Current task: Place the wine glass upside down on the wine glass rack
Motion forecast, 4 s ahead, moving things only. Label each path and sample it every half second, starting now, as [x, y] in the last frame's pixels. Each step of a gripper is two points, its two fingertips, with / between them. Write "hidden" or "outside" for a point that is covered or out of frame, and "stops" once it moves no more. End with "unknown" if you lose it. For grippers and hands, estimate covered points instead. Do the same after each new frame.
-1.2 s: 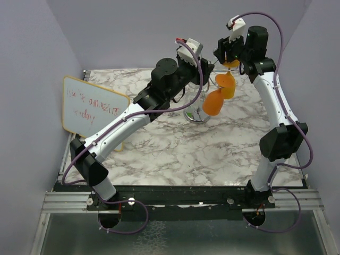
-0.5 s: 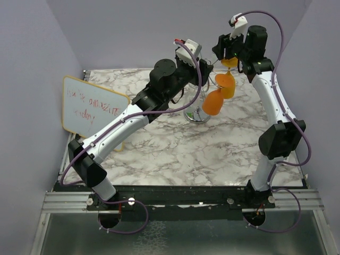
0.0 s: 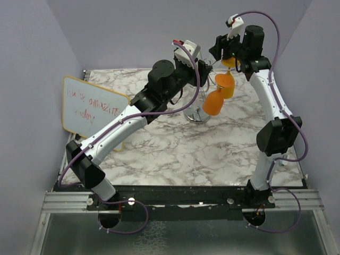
robot's left gripper: [198, 59]/[211, 66] [198, 61]/[211, 67] [198, 62]/[210, 69] [198, 62]/[210, 69] [196, 61]/[211, 69] [179, 63]/[201, 71] [149, 92]/[170, 98] [131, 110]/[152, 115] [119, 112]/[141, 116]
robot's right gripper: [210, 49]/[220, 44] [209, 51]/[218, 46] [207, 51]/[216, 46] [207, 51]/[218, 44] [206, 48]/[220, 40] [224, 42]/[242, 36] [245, 91]/[267, 93] [260, 131]/[279, 137] [272, 131]/[293, 136]

